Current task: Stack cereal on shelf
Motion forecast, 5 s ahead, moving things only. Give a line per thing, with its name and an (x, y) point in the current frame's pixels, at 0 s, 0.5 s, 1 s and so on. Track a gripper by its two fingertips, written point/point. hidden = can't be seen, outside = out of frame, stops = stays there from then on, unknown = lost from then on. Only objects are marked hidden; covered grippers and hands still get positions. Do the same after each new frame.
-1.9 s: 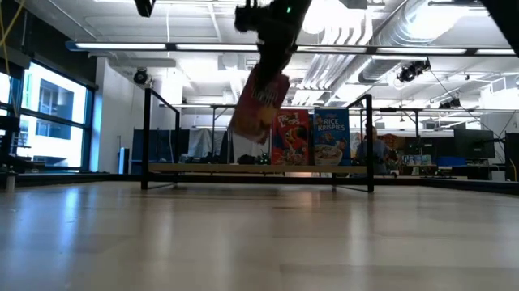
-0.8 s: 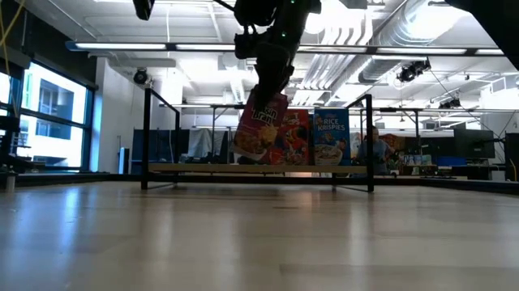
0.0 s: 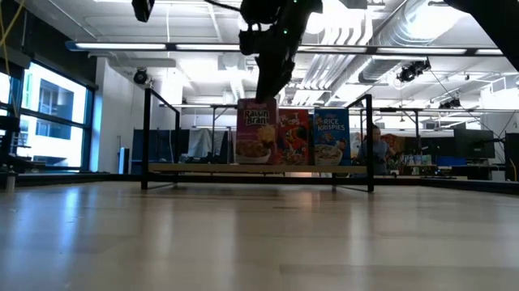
purple Raisin Bran cereal box: (256, 131) (256, 131) (256, 131) (256, 131) (256, 131) (256, 131) (256, 131) (253, 133) (247, 134) (241, 135) (235, 135)
robot's left gripper: outside outside outside (283, 66)/(283, 66) (283, 151)/(283, 151) (262, 136)/(262, 136) (276, 138)/(276, 138) (271, 143)/(271, 143) (258, 150)/(258, 150) (250, 150)/(250, 150) (250, 146)/(250, 146)
robot's right gripper: (258, 101)/(262, 105) (284, 67)/(285, 76) (326, 34)/(328, 40) (359, 57)/(359, 57) stops

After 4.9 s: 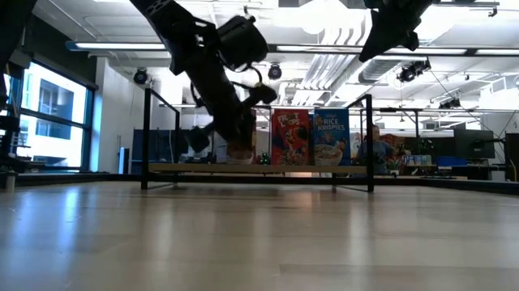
robot's left gripper: (249, 149)/(249, 149) (242, 125)/(242, 125) (228, 123)/(228, 123) (215, 128)/(215, 128) (222, 124)/(222, 124) (228, 118)/(228, 118) (223, 109)/(223, 109) (221, 13)/(221, 13) outside outside (98, 6)/outside
robot's right gripper: (359, 61)/(359, 61) (358, 60)/(358, 60) (357, 59)/(357, 59) (354, 57)/(354, 57) (354, 57)/(354, 57) (354, 57)/(354, 57) (354, 57)/(354, 57) (351, 55)/(351, 55) (331, 7)/(331, 7) outside outside

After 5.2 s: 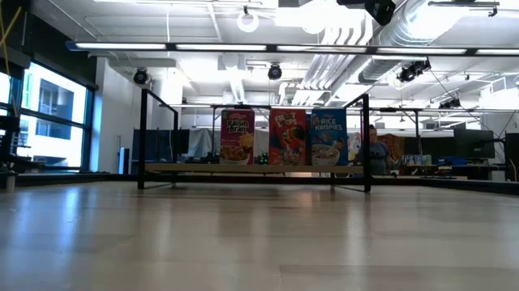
purple Raisin Bran cereal box: hidden hidden hidden hidden hidden hidden hidden (78, 39) (173, 53) (231, 91) (232, 125)
robot's left gripper: (35, 9)/outside outside outside outside outside outside outside outside (167, 47)/(174, 30) (223, 87)/(227, 82) (224, 116)/(225, 117)
robot's right gripper: (339, 2)/(339, 2) (341, 5)/(341, 5) (348, 20)/(348, 20) (348, 20)/(348, 20) (348, 20)/(348, 20) (348, 20)/(348, 20) (348, 20)/(348, 20) (348, 21)/(348, 21) (346, 25)/(346, 25) (340, 18)/(340, 18) (339, 17)/(339, 17)

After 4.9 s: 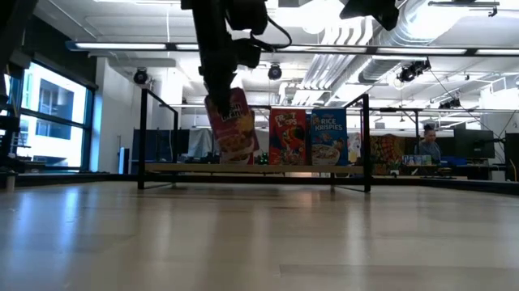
purple Raisin Bran cereal box: (232, 124) (231, 127) (236, 131) stops
robot's left gripper: (224, 116)/(226, 115) (224, 117)/(224, 118) (232, 122)/(232, 124) (229, 119)/(230, 122) (224, 83)/(227, 83) (217, 3)/outside outside outside (150, 11)/(150, 11) (129, 28)/(129, 28) (127, 52)/(127, 52)
robot's right gripper: (340, 18)/(340, 18) (337, 16)/(337, 16) (336, 14)/(336, 14) (336, 13)/(336, 13) (336, 13)/(336, 13) (335, 13)/(335, 13) (333, 9)/(333, 9) outside outside stops

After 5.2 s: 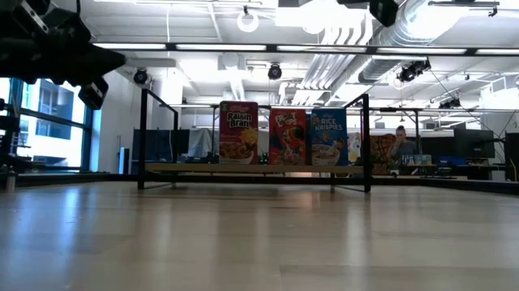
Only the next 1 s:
robot's right gripper: outside (377, 5)/(377, 5) (418, 22)/(418, 22)

